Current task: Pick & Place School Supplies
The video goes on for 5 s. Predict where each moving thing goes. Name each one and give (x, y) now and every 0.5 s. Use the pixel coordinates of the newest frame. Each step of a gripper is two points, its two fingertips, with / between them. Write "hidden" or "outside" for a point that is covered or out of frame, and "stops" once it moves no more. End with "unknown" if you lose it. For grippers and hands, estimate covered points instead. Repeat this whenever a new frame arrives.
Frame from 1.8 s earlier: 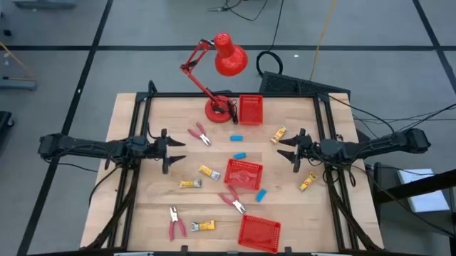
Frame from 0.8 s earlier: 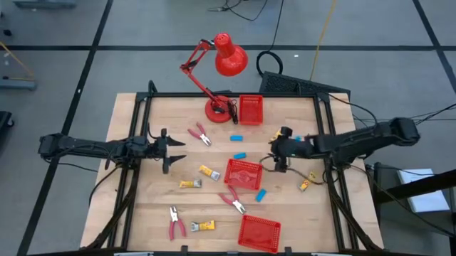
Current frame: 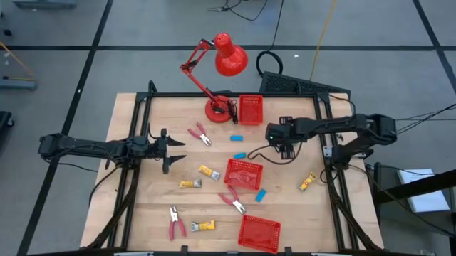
yellow glue tube: hidden hidden hidden hidden hidden (260, 139) (256, 127) (251, 111) (251, 112) stops
robot's right gripper: (282, 144)/(281, 134) (276, 145)/(275, 135) (280, 145)/(279, 136) (279, 138)/(279, 138) (272, 142)/(272, 142) (266, 148)/(266, 148) (251, 132)/(251, 132) (250, 117)/(250, 117) (250, 117)/(250, 116) (246, 118)/(247, 111) (266, 156)/(266, 147)

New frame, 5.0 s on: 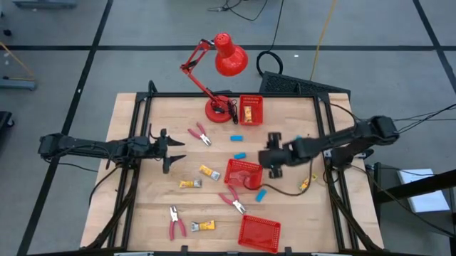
yellow glue tube: (308, 181) hidden hidden hidden hidden hidden hidden hidden hidden hidden (249, 110)
robot's right gripper: (266, 156)/(266, 147) (304, 181)/(304, 171) (311, 190)/(311, 178) (311, 186)/(311, 175) (307, 189)/(306, 178) (307, 184)/(307, 181) (295, 175)/(295, 173) (268, 154)/(268, 151) (250, 123)/(251, 120) (250, 104)/(251, 102) (245, 111)/(246, 108)

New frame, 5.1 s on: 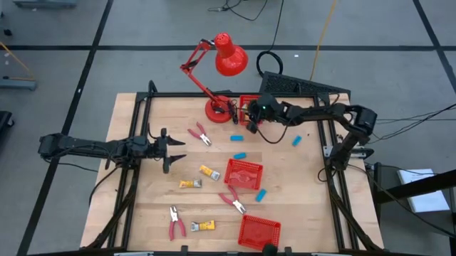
yellow glue tube: (190, 183) (190, 183) (190, 183) (190, 183) (190, 183) (190, 183) (190, 183) (191, 180) (193, 176) (197, 166) (208, 152)
robot's left gripper: (186, 145)/(187, 156) (186, 145)/(187, 156) (186, 145)/(187, 156) (186, 145)/(187, 156) (187, 158)/(186, 168) (189, 170)/(188, 181) (189, 180)/(188, 191) (189, 181)/(189, 186) (192, 181)/(192, 183) (191, 164)/(191, 166) (209, 152)/(209, 154)
robot's right gripper: (245, 112)/(246, 109) (249, 112)/(252, 108) (248, 112)/(252, 107) (240, 118)/(244, 109) (238, 158)/(240, 147) (251, 166)/(253, 155) (263, 166)/(265, 155) (266, 167)/(268, 157) (264, 168)/(267, 158) (256, 164)/(258, 153) (245, 156)/(247, 144)

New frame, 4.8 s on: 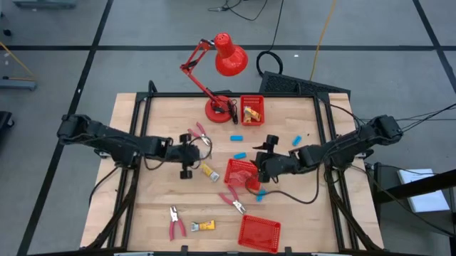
yellow glue tube: (201, 156) (219, 147) (237, 144) (240, 139) hidden hidden hidden hidden hidden hidden hidden
robot's left gripper: (201, 156)/(201, 158) (219, 148)/(219, 149) (235, 144)/(235, 146) (239, 140)/(239, 142) (240, 140)/(240, 141) (246, 142)/(245, 144) (241, 136)/(241, 138) (240, 138)/(240, 140) (243, 138)/(242, 139) stops
robot's right gripper: (250, 159)/(252, 148) (240, 149)/(243, 138) (242, 149)/(245, 138) (244, 146)/(246, 135) (245, 141)/(247, 130) (248, 138)/(250, 127) (247, 138)/(249, 127) (244, 138)/(247, 127) (246, 140)/(249, 129) (247, 139)/(248, 132) (247, 141)/(248, 136)

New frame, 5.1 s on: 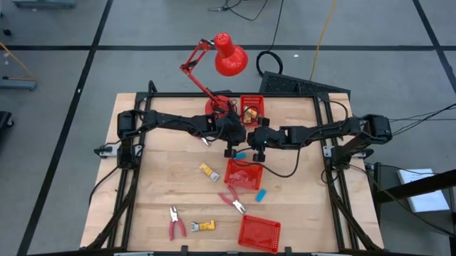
robot's left gripper: (245, 139)/(245, 141) (237, 128)/(236, 139) (221, 137)/(220, 147) (218, 141)/(217, 151) (219, 141)/(217, 151) (218, 140)/(217, 150) stops
robot's right gripper: (247, 141)/(248, 137) (250, 135)/(251, 131) (256, 115)/(257, 112) (257, 115)/(258, 113) (252, 118)/(257, 108) (245, 143)/(247, 132) (239, 143)/(240, 133) (238, 143)/(238, 133) (238, 143)/(239, 133) (238, 145)/(238, 137) (238, 143)/(238, 142)

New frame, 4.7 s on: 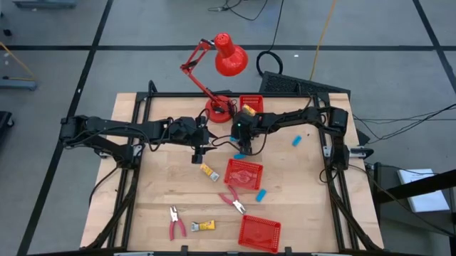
blue eraser: (236, 139) (235, 142) hidden hidden (234, 178) stops
robot's right gripper: (238, 144)/(238, 138) (237, 144)/(237, 143) (241, 148)/(241, 146) (245, 173)/(245, 171) (243, 172)/(243, 162) (263, 161)/(264, 150) (287, 154)/(290, 144) (291, 140)/(299, 134) (286, 137)/(294, 134) (286, 133)/(294, 134) (292, 144)/(300, 146)

